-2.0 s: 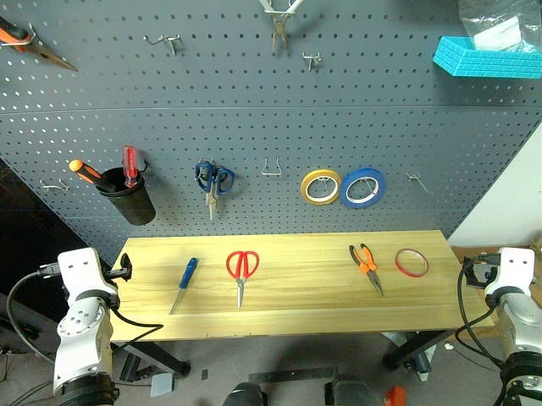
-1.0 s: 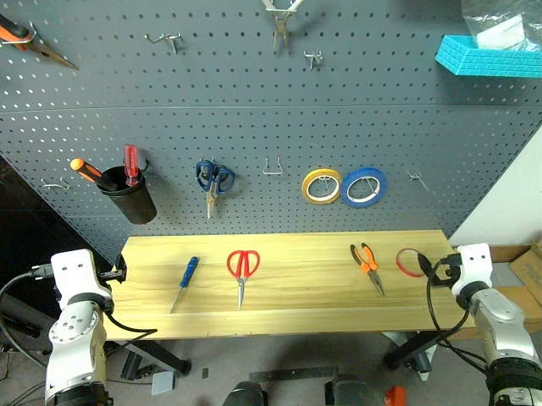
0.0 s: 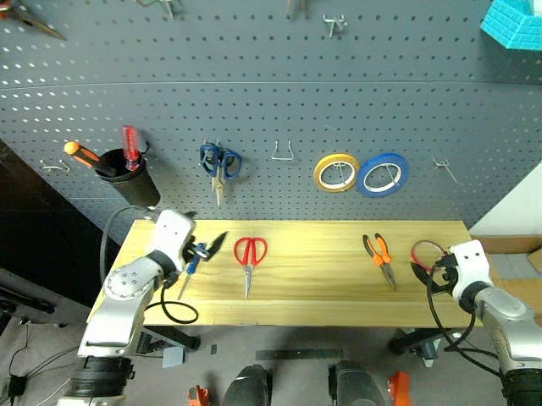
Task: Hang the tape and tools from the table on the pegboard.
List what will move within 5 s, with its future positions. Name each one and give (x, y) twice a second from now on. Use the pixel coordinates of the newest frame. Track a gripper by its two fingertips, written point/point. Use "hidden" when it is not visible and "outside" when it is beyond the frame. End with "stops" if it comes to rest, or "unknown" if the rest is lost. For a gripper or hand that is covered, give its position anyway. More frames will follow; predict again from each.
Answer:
red tape roll: (429, 255) (426, 244) (428, 235) (444, 227) (457, 187) (458, 149) (443, 155) (440, 155) (440, 153) (434, 156) (432, 157)
orange and black pliers: (380, 260) (378, 249) (379, 240) (376, 238) (371, 235) (369, 234) (369, 233) (367, 233) (365, 232) (364, 231) (361, 230)
red-handled scissors: (249, 263) (244, 257) (240, 252) (239, 251) (234, 250) (232, 250) (231, 250) stops
blue-handled screwdriver: (191, 267) hidden hidden hidden hidden hidden hidden (165, 262) stops
left gripper: (196, 212)/(228, 232) (244, 215)/(265, 243) (273, 217)/(288, 251) (284, 212)/(299, 249) (301, 206)/(314, 245) (305, 196)/(321, 236) (303, 186)/(322, 223) (262, 199)/(278, 234) (256, 209)/(269, 244) stops
right gripper: (411, 262)/(445, 251) (405, 256)/(436, 245) (404, 250)/(430, 239) (426, 239)/(440, 234) (431, 201)/(439, 198) (428, 165)/(442, 160) (417, 178)/(444, 171) (359, 226)/(388, 217) (347, 228)/(373, 224) (351, 230)/(370, 227) (354, 233)/(366, 230)

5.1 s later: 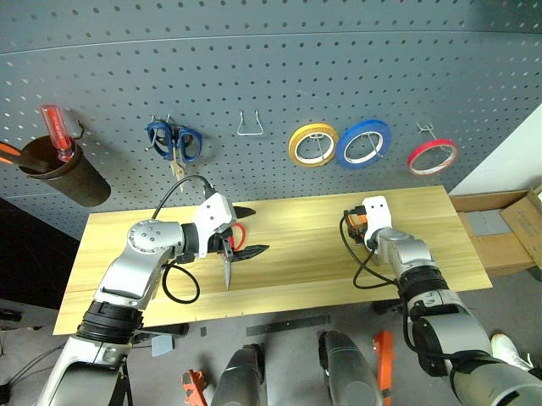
orange and black pliers: (361, 230) (335, 214) (305, 129) (248, 88) (233, 63) (243, 100) (248, 105) (252, 111) stops
left gripper: (257, 211)/(270, 246) (237, 210)/(257, 241) (215, 193)/(241, 220) (186, 171)/(218, 194) (177, 166)/(213, 186) (181, 157)/(218, 180) (184, 186)/(220, 205) (183, 222)/(221, 234) (187, 252)/(224, 258) (205, 253)/(238, 255) (220, 258)/(232, 258)
right gripper: (355, 233)/(365, 231) (330, 218)/(340, 215) (296, 142)/(309, 139) (236, 101)/(252, 98) (219, 77)/(237, 74) (235, 113)/(249, 110) (237, 152)/(256, 139) (241, 199)/(264, 176) (245, 242)/(270, 209) (249, 264)/(271, 228) (259, 269)/(280, 234)

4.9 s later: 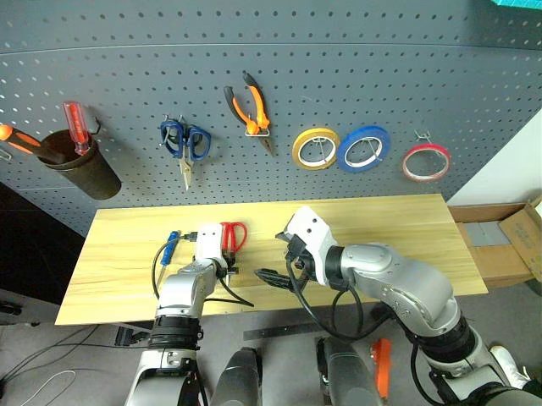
red-handled scissors: (229, 250) (226, 251) (228, 252) (227, 252) (226, 252) (228, 252) (230, 250) (216, 249) (202, 234) (177, 174) (175, 166)
left gripper: (221, 257)/(234, 257) (213, 257)/(224, 257) (193, 250)/(206, 252) (193, 254)/(213, 260) (194, 258)/(220, 268) (200, 259)/(226, 270) (215, 260)/(223, 263) (204, 260)/(212, 263) (193, 244)/(202, 246) (165, 190)/(174, 194) (165, 179)/(174, 183)
right gripper: (254, 271)/(275, 236) (278, 257)/(298, 223) (289, 246)/(306, 206) (286, 252)/(304, 214) (284, 258)/(301, 221) (278, 265)/(296, 228) (278, 265)/(296, 228) (290, 251)/(308, 213) (295, 247)/(311, 204) (290, 230)/(307, 180) (291, 221)/(307, 173)

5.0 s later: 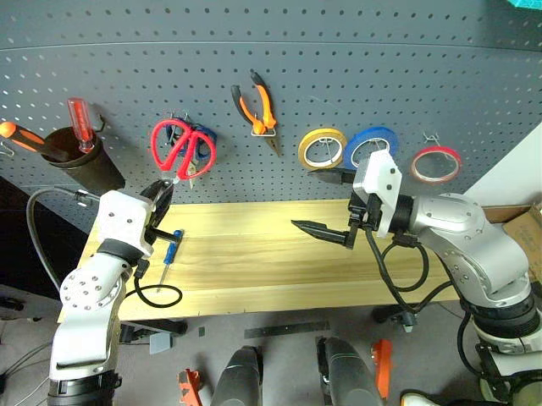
red tape roll: (436, 164) (434, 163) (433, 162) (429, 162) (429, 154) (424, 152) (429, 155) (434, 161) (430, 162) (427, 166) (417, 166)
orange and black pliers: (259, 114) (257, 114) (255, 114) (253, 114) (243, 107) (238, 107) (245, 107) (255, 109) (252, 112) (255, 117) (248, 123)
red-handled scissors: (175, 166) (182, 164) (182, 158) (183, 153) (170, 150) (164, 152) (171, 150) (182, 150) (179, 151) (184, 154) (179, 161)
blue-handled screwdriver: (170, 258) (169, 259) (168, 259) (168, 259) (160, 260) (160, 261) (134, 227) (46, 95) (23, 91) (56, 155) (58, 165)
left gripper: (165, 179)/(174, 183) (171, 178)/(180, 182) (163, 186)/(191, 195) (142, 251)/(178, 253) (146, 249)/(184, 253) (158, 251)/(167, 253) (132, 212)/(144, 214) (34, 88)/(54, 85) (10, 83)/(27, 79) (8, 112)/(54, 86) (155, 160)/(195, 168)
right gripper: (291, 221)/(307, 173) (280, 210)/(300, 162) (275, 196)/(297, 147) (257, 232)/(285, 200) (236, 231)/(260, 209) (238, 226)/(261, 206) (240, 222)/(261, 171) (243, 197)/(263, 143) (242, 193)/(261, 140) (245, 193)/(263, 140) (275, 207)/(297, 163)

